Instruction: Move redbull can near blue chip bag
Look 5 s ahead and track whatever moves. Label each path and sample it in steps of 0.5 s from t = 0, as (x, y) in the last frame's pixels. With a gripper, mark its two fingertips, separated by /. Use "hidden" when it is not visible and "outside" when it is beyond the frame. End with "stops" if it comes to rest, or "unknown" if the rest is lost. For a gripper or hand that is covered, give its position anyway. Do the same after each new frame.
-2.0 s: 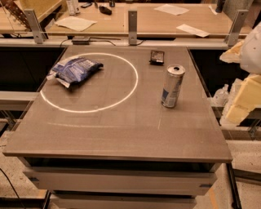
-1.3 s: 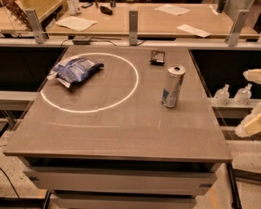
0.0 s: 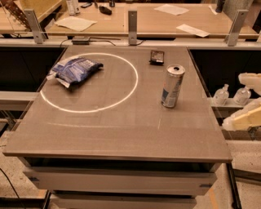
silver and blue Red Bull can: (173, 86) (173, 86) (173, 86) (173, 86) (173, 86) (173, 86) (173, 86) (173, 85) (174, 82) (165, 78) (156, 75)
robot gripper with yellow fingers: (224, 125)/(240, 78) (213, 124)/(231, 82) (202, 122)/(222, 87) (194, 118)/(211, 83) (186, 112)/(201, 78) (177, 108)/(191, 74) (169, 105)/(181, 72) (163, 98)/(172, 76) (162, 89)/(168, 76) (154, 84)/(160, 73) (146, 80)/(152, 69)

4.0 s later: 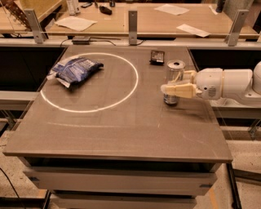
silver and blue Red Bull can: (174, 82) (165, 78) (156, 75) (144, 71) (126, 69) (111, 67) (97, 64) (87, 63) (81, 66) (79, 71) (81, 73)
robot gripper with yellow fingers: (162, 89)/(168, 76) (154, 84)/(160, 73) (146, 80)/(152, 69) (134, 76)/(140, 66) (116, 73)/(122, 64) (101, 72)/(106, 62) (87, 69)/(92, 59) (78, 68)/(83, 58) (72, 72)/(77, 61) (70, 77)/(75, 66) (72, 79)/(76, 68)

